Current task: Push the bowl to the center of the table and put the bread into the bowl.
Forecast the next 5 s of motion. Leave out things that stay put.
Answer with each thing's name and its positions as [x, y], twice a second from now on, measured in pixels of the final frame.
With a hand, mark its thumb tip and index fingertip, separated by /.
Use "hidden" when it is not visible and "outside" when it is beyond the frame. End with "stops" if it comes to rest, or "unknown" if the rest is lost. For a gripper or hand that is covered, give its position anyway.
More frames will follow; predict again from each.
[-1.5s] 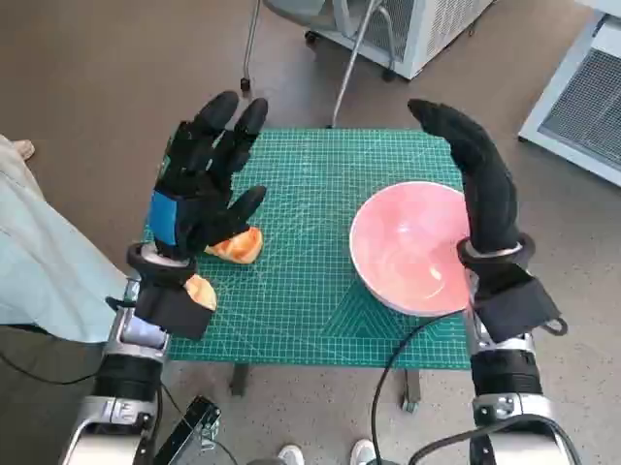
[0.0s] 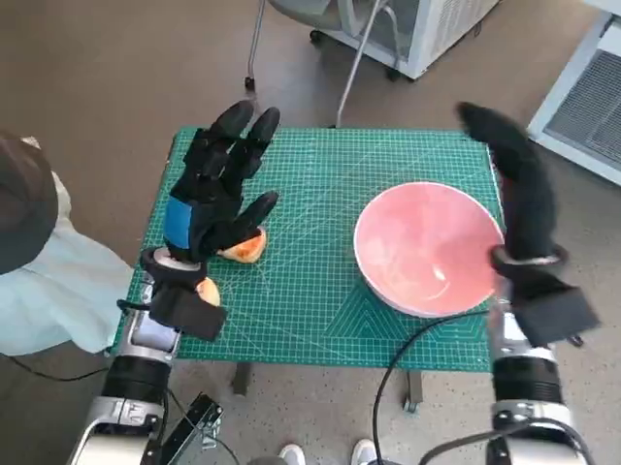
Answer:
pink bowl: [425, 249] [425, 249] [425, 249] [414, 247] [386, 243] [358, 238] [340, 236] [336, 237] [332, 238] stops
left: [275, 196]/[247, 105] [268, 195]/[240, 104] [262, 195]/[233, 104] [253, 196]/[223, 106] [240, 199]/[207, 110] [227, 202]/[191, 115] [216, 206]/[183, 120] [206, 212]/[188, 125] [197, 218]/[193, 129] [190, 230]/[202, 143] [186, 249]/[216, 172]
right: [525, 144]/[461, 107] [543, 173]/[488, 140] [561, 202]/[515, 173] [559, 212]/[517, 187] [527, 194]/[484, 174] [495, 176]/[451, 161] [478, 159]/[428, 143] [484, 142]/[422, 118] [489, 125]/[416, 93] [490, 119]/[410, 82] [484, 129]/[403, 91]

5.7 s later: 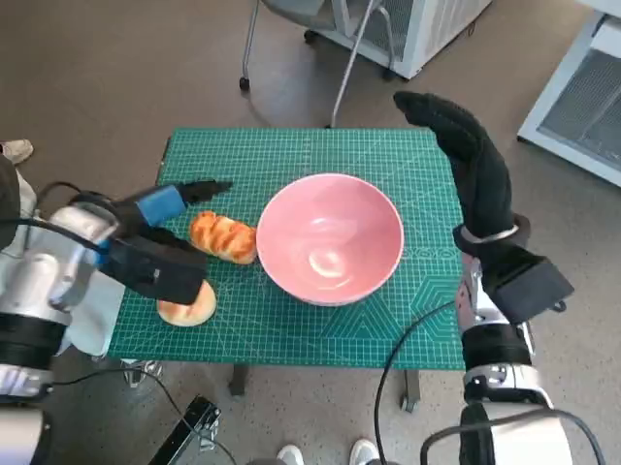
oblong striped bread: [223, 237] [223, 237] [223, 237] [226, 240] [213, 218] [252, 177] [291, 137] [326, 199] [330, 233] [333, 220] [332, 239]
left: [197, 255]/[230, 185] [206, 258]/[242, 201] [212, 258]/[247, 214] [212, 255]/[251, 223] [197, 235]/[238, 202] [232, 194]/[279, 157] [268, 152]/[321, 112] [304, 207]/[353, 178] [310, 244]/[358, 216] [307, 232]/[360, 191] [276, 218]/[329, 166]
right: [480, 134]/[398, 96] [480, 137]/[400, 100] [483, 137]/[404, 98] [487, 142]/[409, 106] [490, 142]/[413, 105] [490, 144]/[413, 107] [490, 145]/[413, 108] [494, 144]/[417, 108] [504, 144]/[427, 108] [509, 147]/[432, 109] [504, 146]/[427, 108]

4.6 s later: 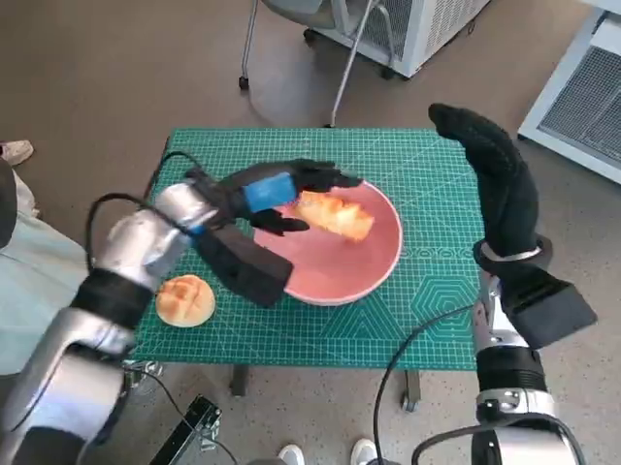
oblong striped bread: [334, 215] [332, 246] stops
left: [307, 227]/[360, 181] [263, 218]/[315, 165] [190, 268]/[238, 208] [144, 326]/[200, 262] [139, 347]/[199, 289] [142, 341]/[200, 286] [145, 332]/[202, 278] [154, 330]/[209, 274] [165, 332]/[219, 272] [180, 323]/[231, 280] [185, 313]/[230, 281]
right: [509, 147]/[433, 108] [502, 145]/[425, 107] [494, 143]/[416, 106] [493, 146]/[405, 102] [489, 148]/[398, 104] [492, 149]/[401, 106] [497, 151]/[407, 108] [500, 152]/[410, 109] [502, 153]/[411, 110] [504, 153]/[412, 109] [508, 153]/[417, 108]

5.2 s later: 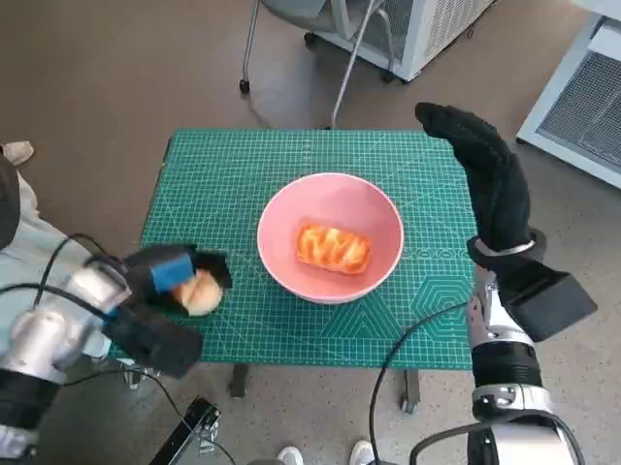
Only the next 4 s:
round bread bun: [194, 289] [221, 200] [286, 146] [325, 177] [328, 219] [323, 245] [318, 268] stops
left: [185, 310]/[228, 280] [207, 223]/[254, 187] [275, 174]/[325, 133] [313, 200]/[362, 172] [316, 232]/[371, 199] [317, 244]/[376, 187] [320, 252]/[380, 169] [314, 205]/[328, 78] [259, 167]/[191, 15]
right: [510, 153]/[419, 108] [512, 152]/[420, 107] [511, 152]/[420, 107] [516, 153]/[428, 107] [525, 152]/[438, 104] [527, 149]/[438, 102] [528, 145]/[437, 101] [536, 140]/[435, 90] [539, 123]/[439, 74]

